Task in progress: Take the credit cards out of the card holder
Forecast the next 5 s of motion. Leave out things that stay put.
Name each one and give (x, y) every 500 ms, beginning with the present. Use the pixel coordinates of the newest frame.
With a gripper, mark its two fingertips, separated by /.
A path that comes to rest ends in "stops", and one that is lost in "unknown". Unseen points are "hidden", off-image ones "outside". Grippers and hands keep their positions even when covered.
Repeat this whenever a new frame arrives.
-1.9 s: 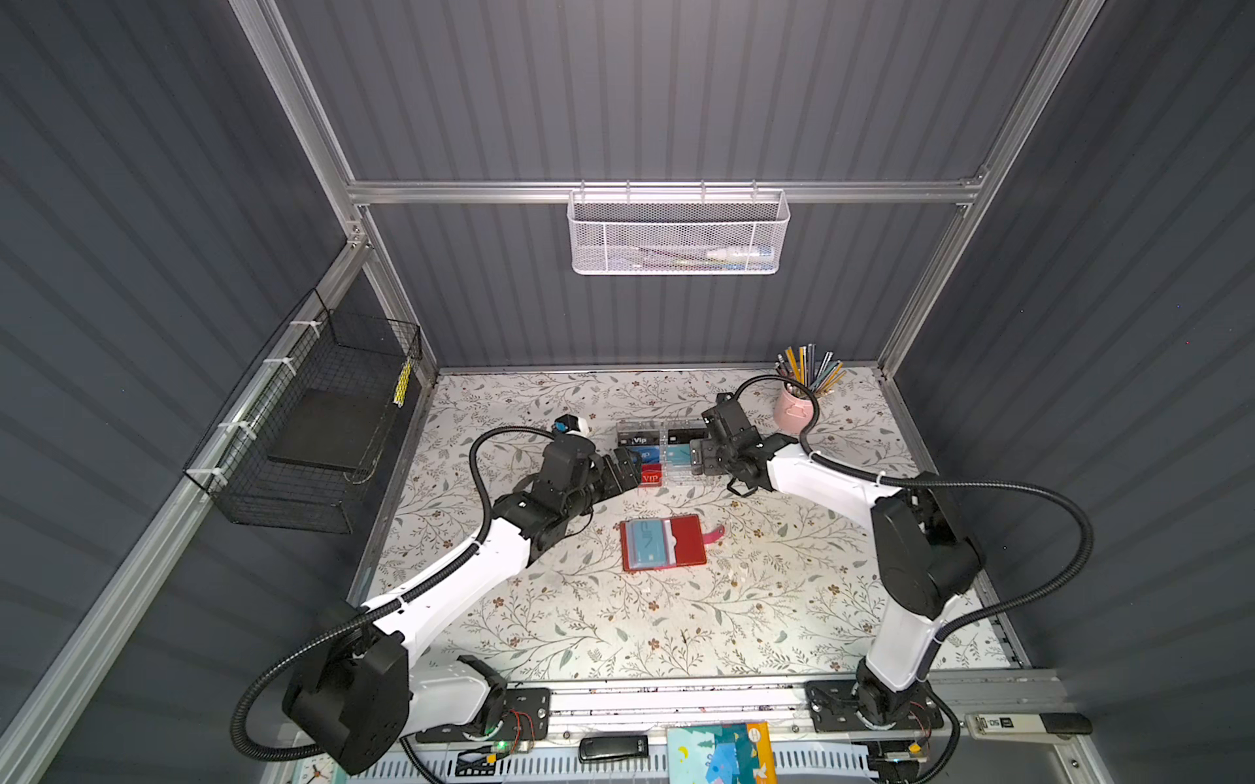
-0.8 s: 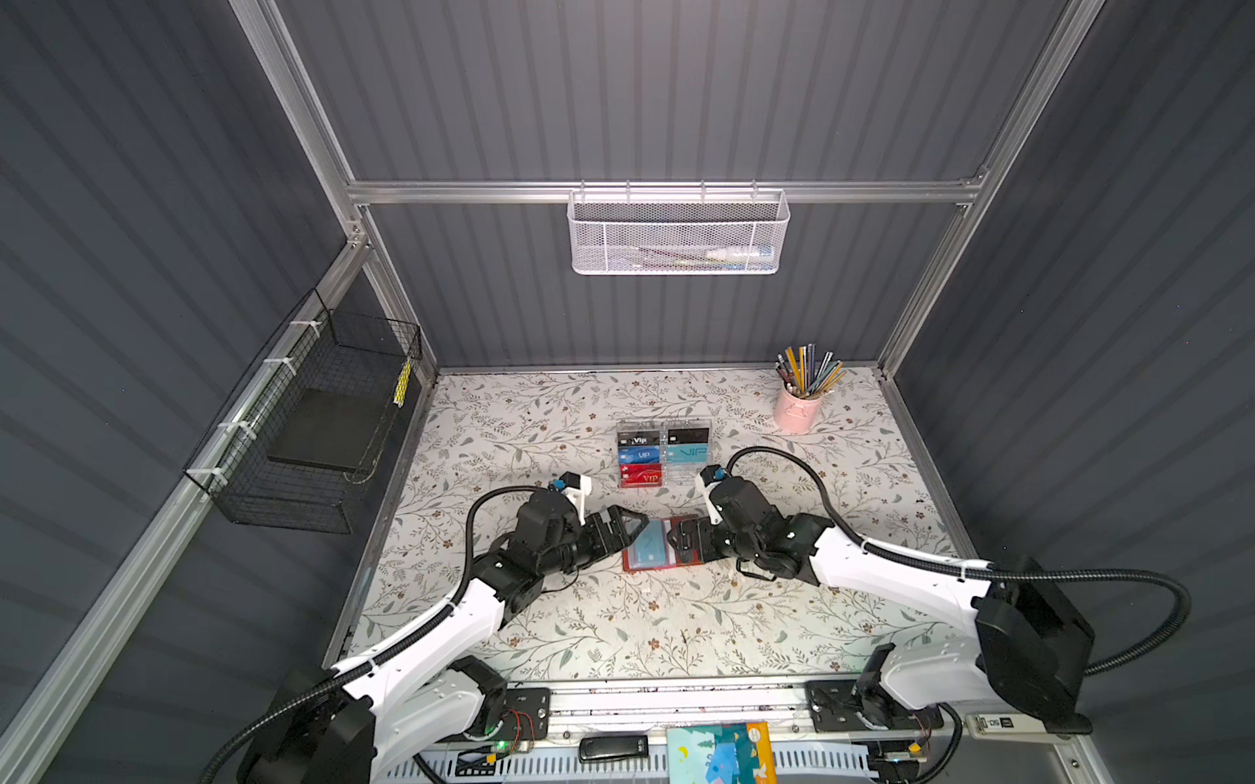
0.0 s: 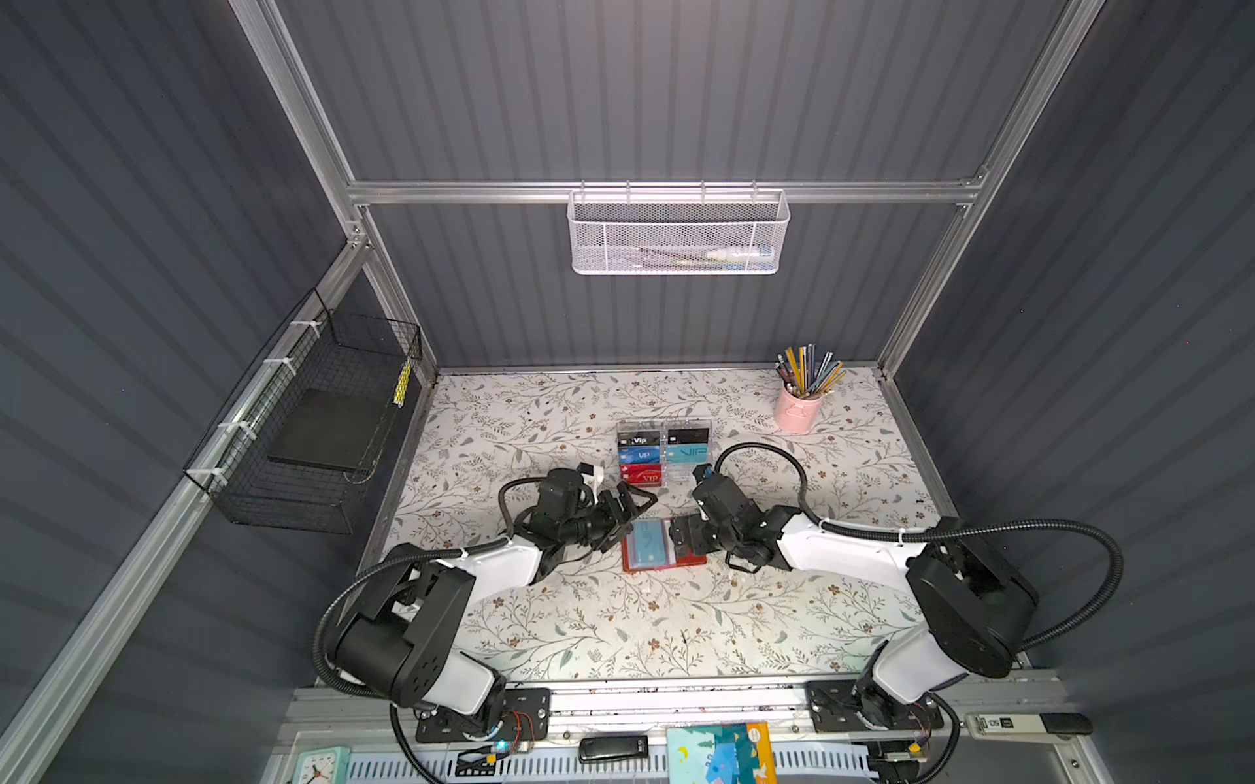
robot's right gripper: (670, 532)/(714, 522) (655, 542)/(700, 528) (638, 544)/(684, 529) (643, 544)/(689, 530) (657, 539)/(704, 528) (660, 538)/(708, 527) (637, 544)/(683, 531) (640, 542)/(686, 530) (652, 539)/(698, 529) (655, 539)/(701, 528) (644, 548)/(690, 534)

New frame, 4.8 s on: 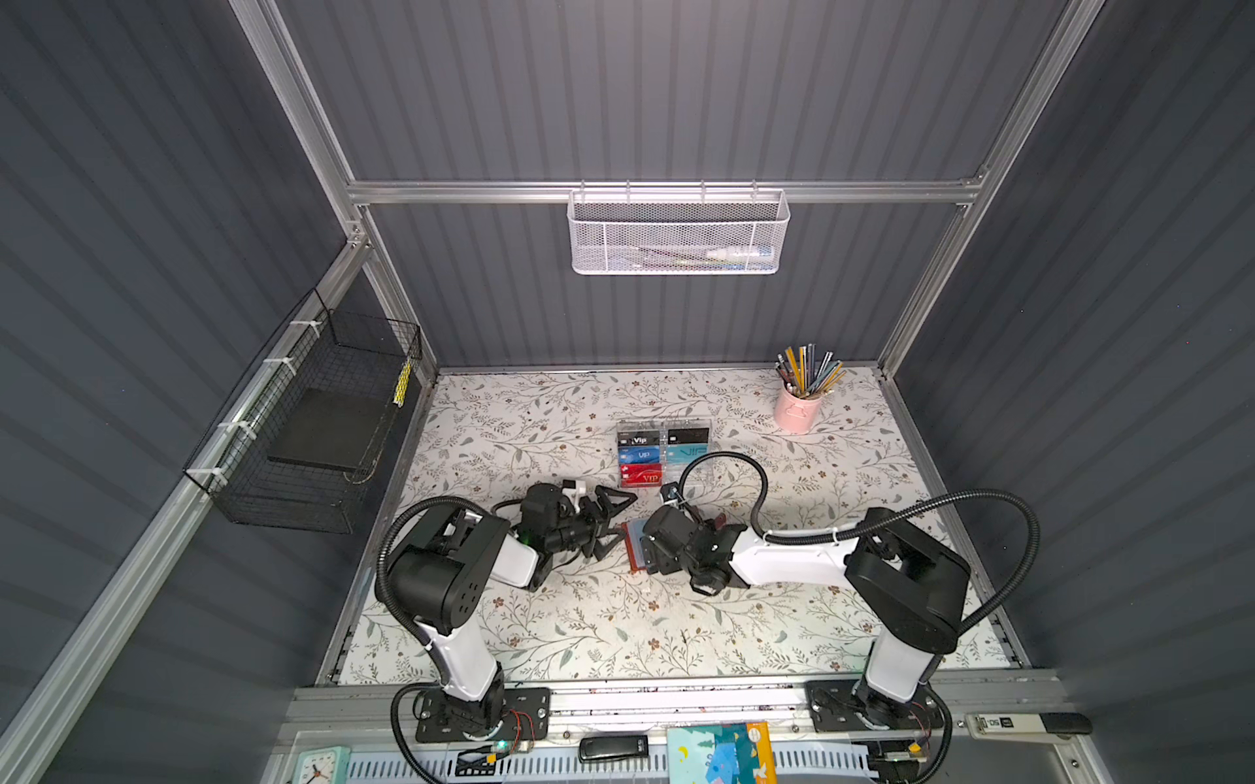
robot's right gripper: (647, 545)/(693, 532) (640, 554)/(685, 538) (640, 553)/(684, 537) (643, 554)/(684, 539) (646, 551)/(676, 540) (653, 546)/(670, 540) (652, 542)/(662, 539) (655, 540)/(657, 539) (661, 545)/(663, 545) (666, 546)/(667, 546) (672, 541)/(673, 541)

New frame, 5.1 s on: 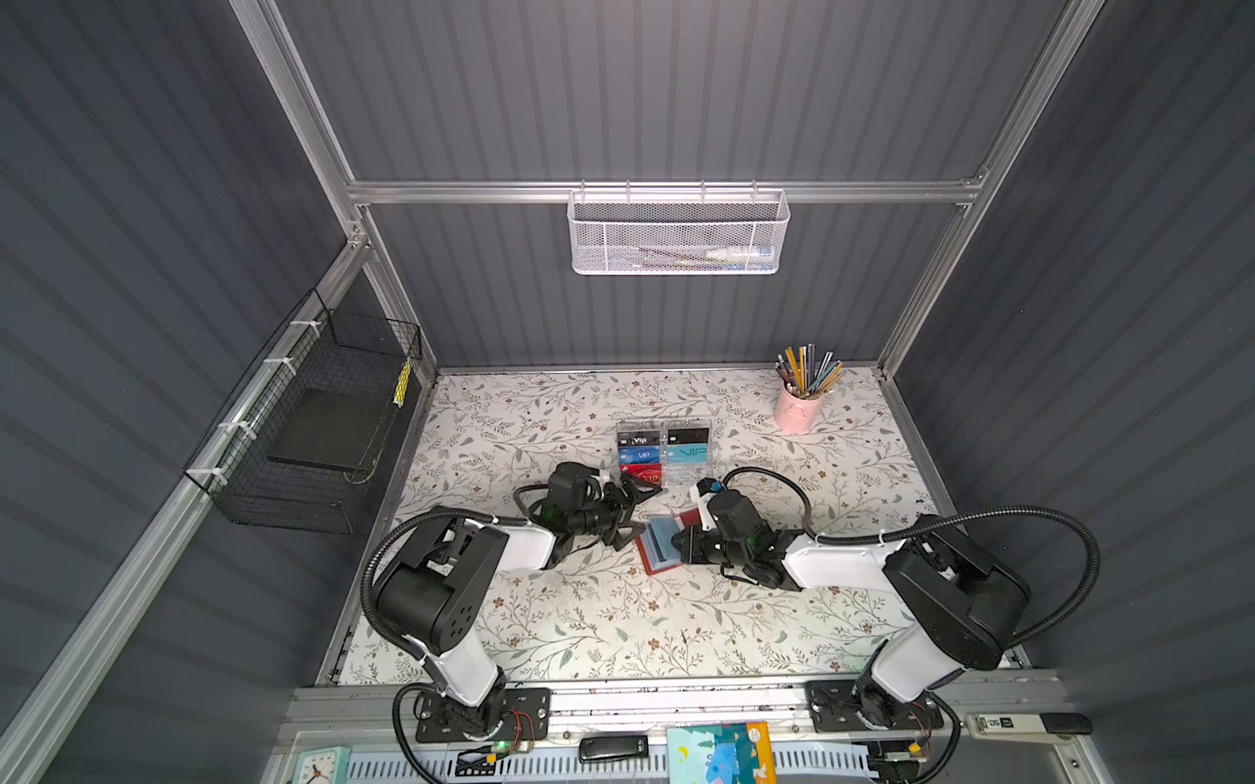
robot's left gripper: (646, 525)/(661, 490) (651, 526)/(666, 490) (658, 524)/(673, 488) (660, 524)/(675, 488) (669, 521)/(685, 486) (682, 520)/(700, 485) (684, 526)/(703, 491) (685, 522)/(703, 487) (653, 506)/(667, 469) (653, 511)/(667, 474) (665, 525)/(679, 487)
robot's right gripper: (672, 541)/(674, 541) (670, 540)/(672, 540) (668, 542)/(670, 542) (670, 535)/(681, 535) (680, 539)/(704, 541) (693, 544)/(726, 547) (706, 547)/(745, 551) (708, 549)/(745, 555) (685, 538)/(717, 545) (672, 531)/(701, 538) (680, 534)/(707, 541)

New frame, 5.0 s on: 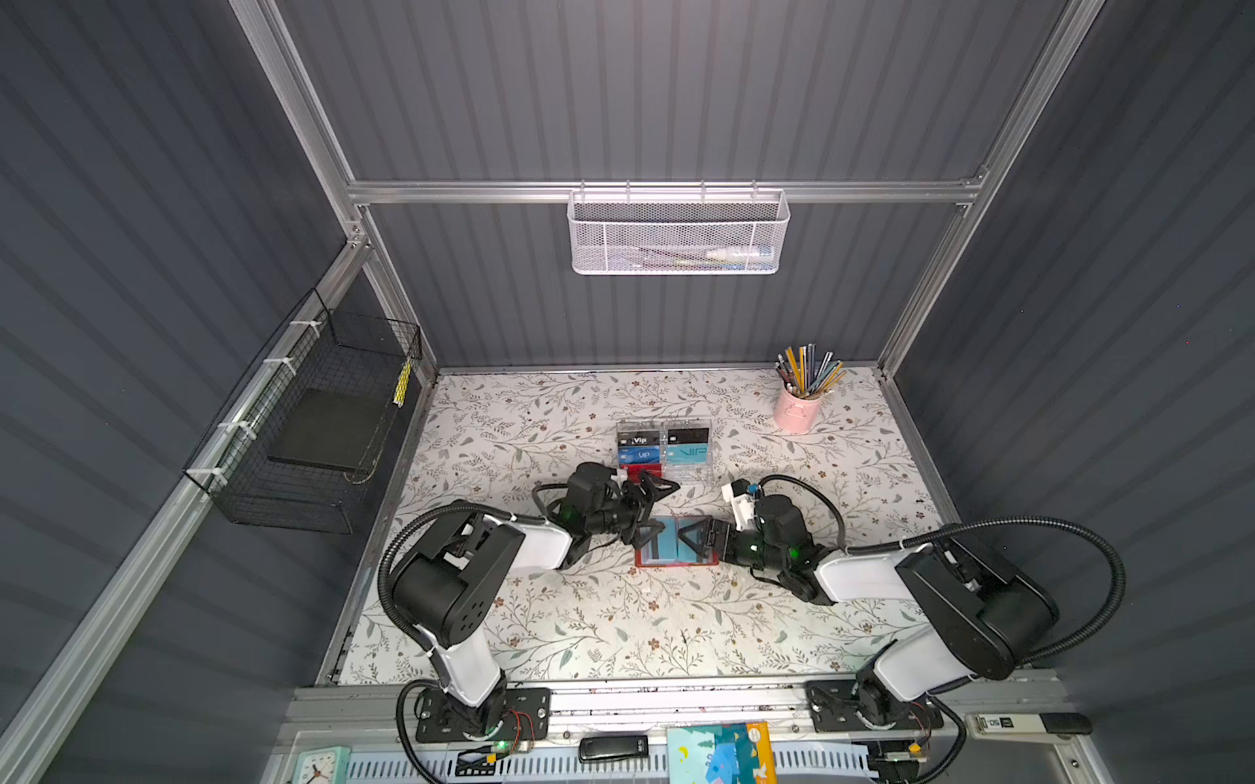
robot's left gripper: (665, 525)/(679, 487) (673, 534)/(688, 496) (673, 534)/(688, 497) (673, 534)/(687, 497) (673, 535)/(687, 498) (673, 536)/(686, 499) (672, 536)/(685, 500) (672, 537)/(684, 501) (665, 540)/(679, 504) (657, 544)/(678, 509) (652, 545)/(679, 515)
robot's right gripper: (680, 534)/(707, 541) (684, 538)/(709, 545) (690, 545)/(714, 552) (690, 545)/(710, 552) (688, 544)/(705, 552) (686, 548)/(701, 556) (683, 549)/(697, 558) (680, 549)/(689, 556) stops

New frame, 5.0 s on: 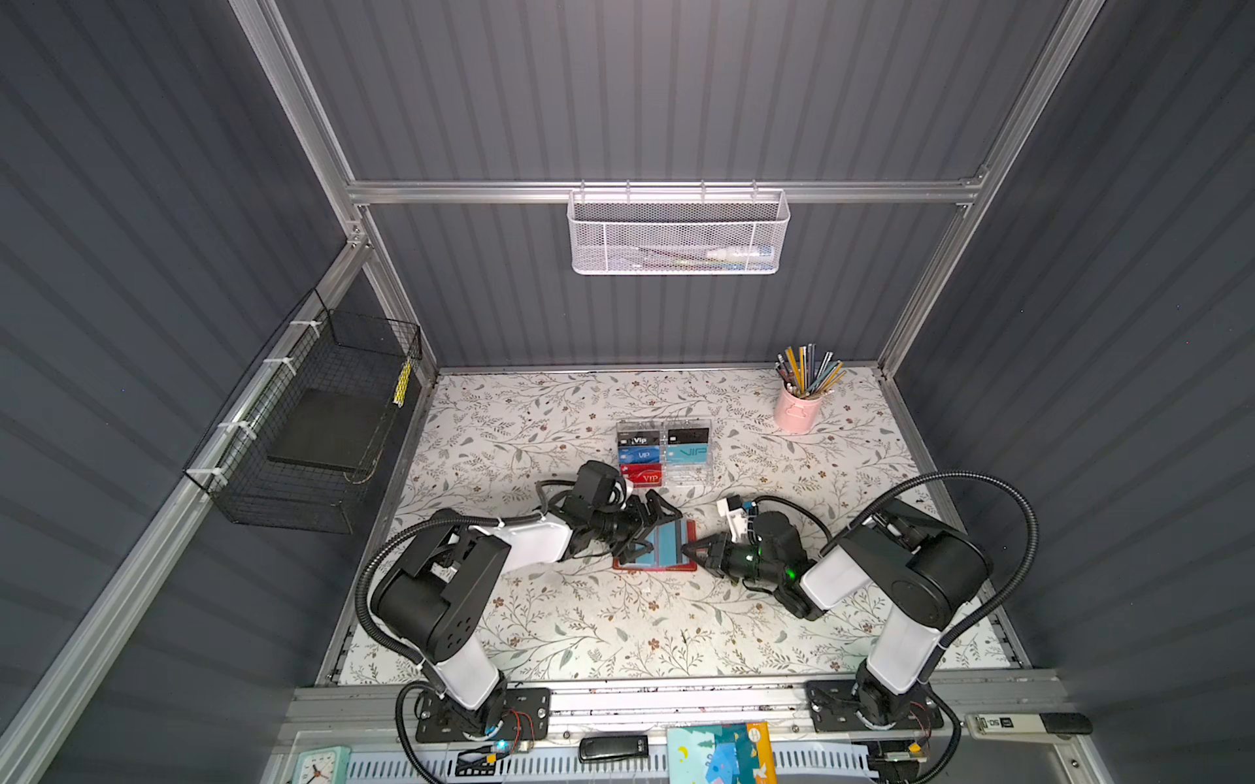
robot's left gripper: (652, 545)/(679, 515) (652, 544)/(680, 516) (655, 541)/(682, 511) (656, 543)/(682, 513) (660, 546)/(682, 515) (664, 544)/(679, 518) (665, 543)/(676, 524) (668, 538)/(675, 526) (670, 537)/(673, 532) (667, 543)/(668, 542) (659, 544)/(659, 543)

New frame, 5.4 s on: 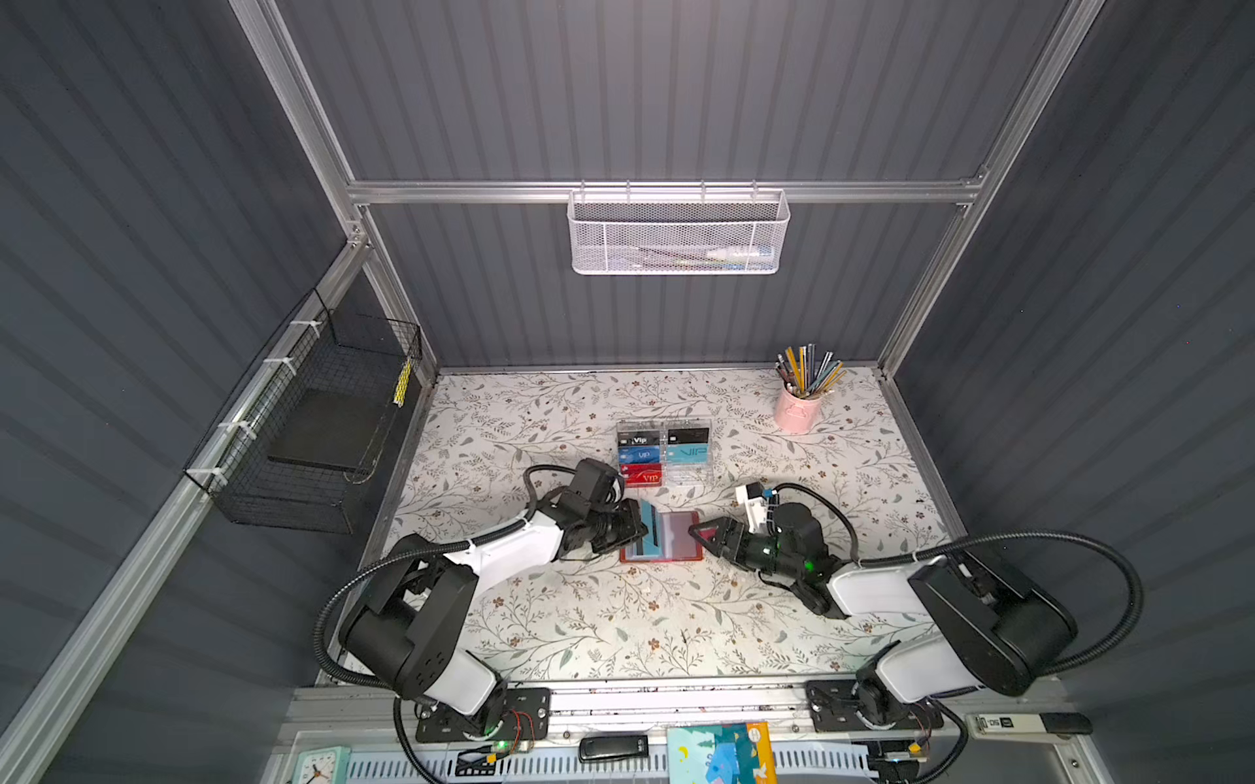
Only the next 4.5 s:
teal credit card: (645, 523) hidden hidden hidden hidden hidden (718, 437) (730, 423) stops
robot's left gripper: (645, 531)/(646, 530) (621, 487)/(622, 486) (612, 471)/(613, 469) (639, 470)/(640, 469) (662, 474)/(662, 472) (681, 448)/(682, 446) (704, 455)/(705, 454) (732, 437)/(732, 436) stops
robot's right gripper: (690, 530)/(708, 541) (707, 522)/(740, 525) (706, 524)/(744, 523) (726, 519)/(769, 517) (730, 515)/(774, 515) (716, 487)/(754, 494) (732, 451)/(758, 468) (742, 438)/(759, 457) (741, 427)/(746, 436) (744, 428)/(745, 429)

